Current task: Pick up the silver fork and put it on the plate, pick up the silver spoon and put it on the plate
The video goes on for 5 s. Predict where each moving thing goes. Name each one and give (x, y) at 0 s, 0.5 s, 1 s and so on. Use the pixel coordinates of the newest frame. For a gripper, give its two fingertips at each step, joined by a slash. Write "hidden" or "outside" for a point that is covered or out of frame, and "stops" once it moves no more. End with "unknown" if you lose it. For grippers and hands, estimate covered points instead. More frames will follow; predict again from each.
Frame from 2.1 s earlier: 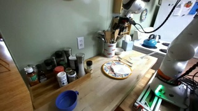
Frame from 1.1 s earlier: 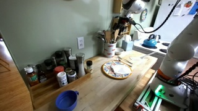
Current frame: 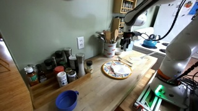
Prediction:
silver fork: (125, 60) (125, 60) (125, 60) (125, 60) (125, 60) (125, 60) (125, 60) (125, 59) (125, 58) (122, 57) (118, 58)
gripper: (127, 48)/(122, 50) (127, 48)/(122, 50) (129, 54)/(125, 56) (128, 55)/(124, 58) (127, 56)/(123, 59) (126, 57)/(123, 59) (125, 58)/(123, 59) (124, 59)/(123, 59) (123, 58)/(123, 58) (120, 56)/(120, 56) (116, 59)/(116, 59)

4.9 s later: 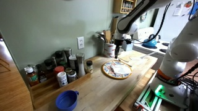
silver fork: (118, 58) (119, 60) (120, 62) (119, 64) (119, 65) stops
gripper: (116, 58)/(116, 58) (118, 60)/(118, 60) (118, 61)/(118, 62) (118, 64)/(118, 64) (117, 65)/(117, 65) (117, 66)/(117, 66) (117, 65)/(117, 66) (120, 60)/(118, 62) (124, 57)/(121, 59) (129, 56)/(124, 59) (129, 58)/(125, 61)

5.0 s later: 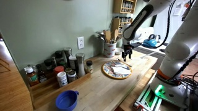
gripper: (129, 58)/(125, 61) (129, 60)/(125, 63) (129, 60)/(125, 63) (129, 60)/(125, 63) (130, 60)/(126, 63) (130, 58)/(125, 61) (128, 57)/(124, 60) (128, 58)/(124, 61) (128, 61)/(125, 63) (126, 62)/(125, 63) (124, 62)/(124, 62)

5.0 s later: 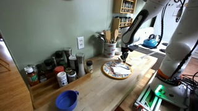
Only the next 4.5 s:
silver spoon: (124, 62) (122, 56) (118, 58) (117, 63) (118, 68) stops
gripper: (124, 62)/(124, 62) (122, 56)/(122, 57) (117, 57)/(117, 57) (117, 63)/(117, 63) (119, 68)/(120, 68) (120, 69)/(120, 69) (119, 69)/(119, 69) (118, 67)/(118, 68) (120, 57)/(118, 60) (125, 53)/(121, 55)

